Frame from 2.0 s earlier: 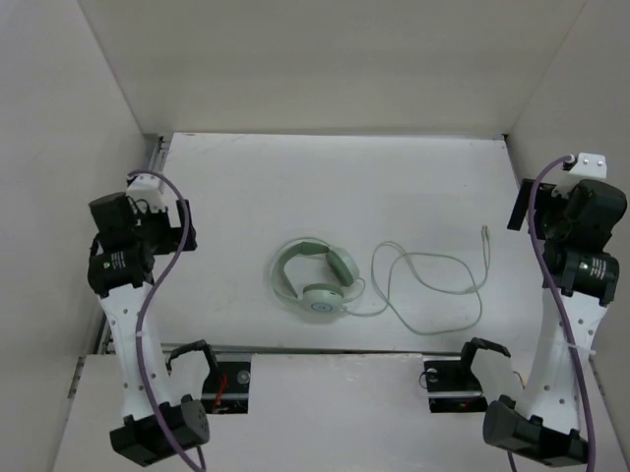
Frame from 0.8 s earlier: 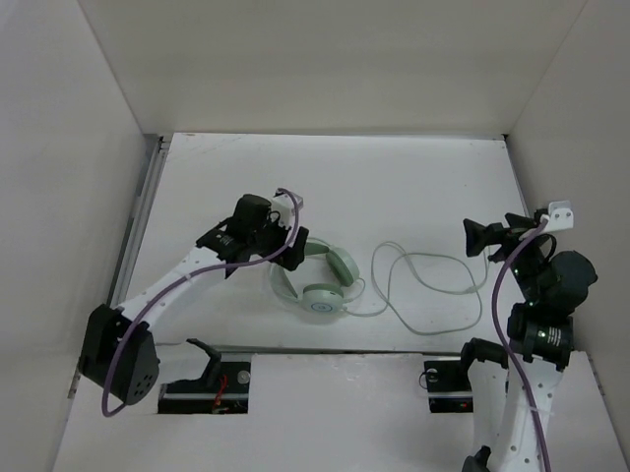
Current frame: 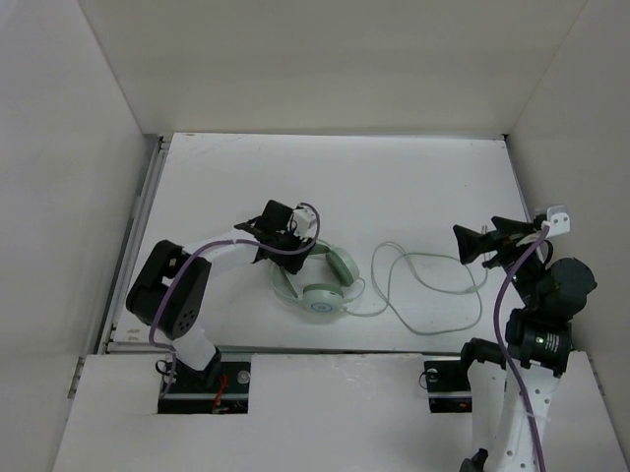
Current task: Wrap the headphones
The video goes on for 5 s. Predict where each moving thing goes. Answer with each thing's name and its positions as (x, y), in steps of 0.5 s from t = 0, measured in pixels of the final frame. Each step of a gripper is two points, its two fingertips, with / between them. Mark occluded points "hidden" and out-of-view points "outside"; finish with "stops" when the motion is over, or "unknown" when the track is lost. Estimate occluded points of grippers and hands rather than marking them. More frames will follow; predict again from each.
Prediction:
mint green headphones: (317, 276) (329, 288) (329, 251) (315, 179) (289, 156) (269, 147) (258, 144) (256, 140) (242, 117) (230, 97) (245, 113)
mint green headphone cable: (426, 283) (428, 285) (425, 281) (420, 272) (418, 267) (417, 263) (413, 262) (411, 261) (407, 257) (390, 241) (383, 243)
robot's left gripper: (281, 252)/(299, 266) (301, 259)/(302, 261) (297, 229)/(300, 231) (271, 165)/(274, 166) (238, 141)/(241, 142) (217, 133)/(220, 133) (203, 136)/(206, 136) (205, 141)/(209, 141) (188, 112)/(192, 111) (173, 95)/(175, 93) (187, 120)/(190, 119)
robot's right gripper: (456, 224)/(492, 216) (457, 224)/(493, 217) (444, 228)/(479, 216) (391, 234)/(415, 206) (334, 221)/(357, 189) (320, 206)/(345, 179) (314, 210)/(338, 177) (333, 195)/(360, 166) (321, 226)/(343, 198) (347, 238)/(347, 237) (343, 189)/(343, 189)

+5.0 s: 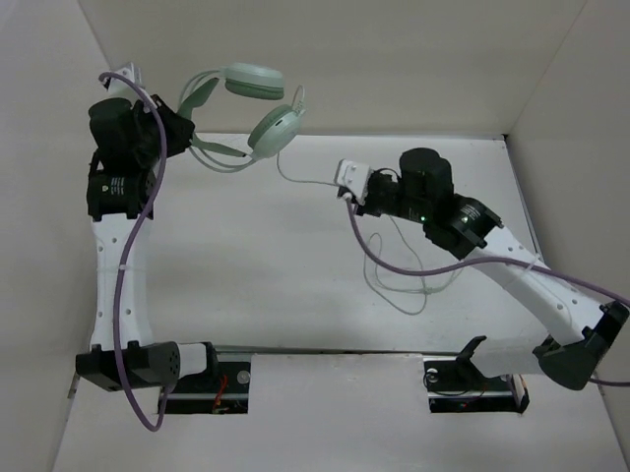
mint green headphones: (246, 115) (282, 164) (321, 194) (338, 189) (345, 172) (335, 137) (291, 92) (274, 106) (304, 171) (327, 191) (339, 181)
mint green headphone cable: (382, 243) (378, 251) (384, 248) (388, 245) (385, 244) (374, 236) (352, 218) (346, 224) (370, 241) (384, 233) (379, 230)
robot's left gripper: (186, 123)/(190, 122) (225, 151)/(229, 152) (273, 178)/(276, 179) (300, 175)/(303, 177) (305, 139)/(308, 141) (284, 103)/(287, 104) (232, 90)/(236, 89) (207, 105)/(210, 104) (261, 159)/(264, 161) (286, 173)/(289, 175) (293, 150)/(296, 152)
robot's right gripper: (342, 187)/(342, 187) (320, 163)/(320, 163) (349, 108)/(349, 108) (358, 134)/(359, 134) (347, 165)/(350, 161) (318, 222)/(320, 217) (317, 248)/(319, 244) (300, 245)/(300, 245) (335, 150)/(335, 150) (374, 125)/(375, 121) (370, 145)/(373, 142)

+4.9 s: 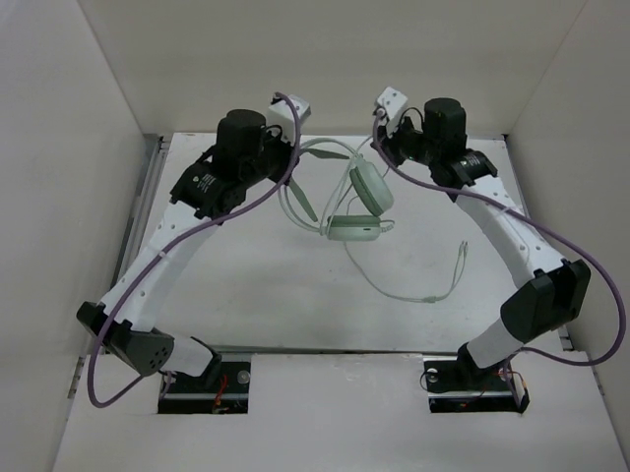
mint green headphones: (338, 192) (348, 126) (301, 58) (302, 116) (310, 166) (325, 202) (340, 187) (321, 116) (295, 68) (304, 129) (332, 180)
mint green headphone cable: (381, 235) (370, 204) (330, 156) (339, 180) (352, 200) (363, 210) (360, 198) (331, 146) (304, 112) (314, 148) (334, 183)
robot's left gripper: (295, 156)/(298, 158) (292, 97)/(296, 98) (236, 53)/(240, 52) (218, 84)/(222, 84) (259, 141)/(262, 142) (290, 161)/(293, 164) (299, 145)/(302, 147) (273, 86)/(277, 87) (224, 61)/(228, 60) (242, 108)/(246, 108) (291, 143)/(294, 145)
robot's right gripper: (370, 144)/(373, 140) (330, 192)/(332, 190) (293, 224)/(294, 224) (292, 224)/(292, 224) (345, 163)/(345, 163) (375, 128)/(376, 126) (364, 154)/(366, 151) (333, 196)/(335, 195) (304, 232)/(304, 232) (320, 176)/(320, 176) (359, 151)/(359, 151)

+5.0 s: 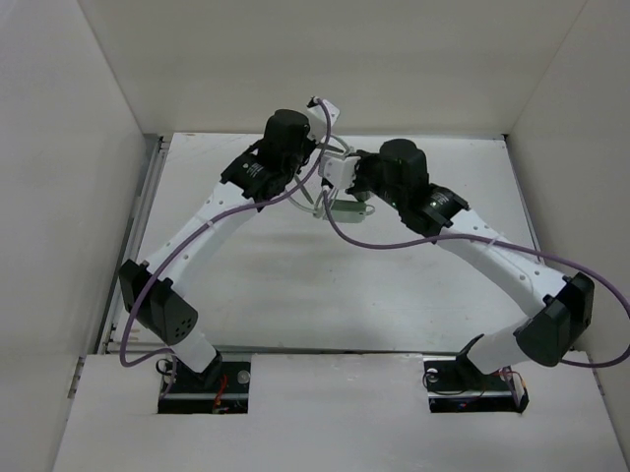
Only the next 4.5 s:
mint green headphones: (333, 182) (339, 199) (339, 205) (330, 215) (339, 224) (336, 212) stops
mint green headphone cable: (335, 184) (341, 199) (341, 204) (333, 214) (345, 223) (336, 211) stops
robot's left gripper: (291, 143)/(294, 145) (302, 159)/(304, 162) (299, 173)/(302, 174) (288, 197)/(291, 197) (299, 217)/(302, 217) (294, 204)/(305, 204) (277, 191)/(301, 190) (134, 207)/(172, 196) (106, 239)/(143, 224) (101, 251)/(138, 236)
robot's right gripper: (359, 151)/(359, 151) (379, 141)/(381, 135) (372, 168)/(374, 162) (393, 172)/(396, 170) (422, 163)/(426, 161) (442, 161)/(448, 159) (461, 164)/(470, 162) (520, 199)/(558, 208) (532, 220)/(569, 237) (533, 224)/(570, 241)

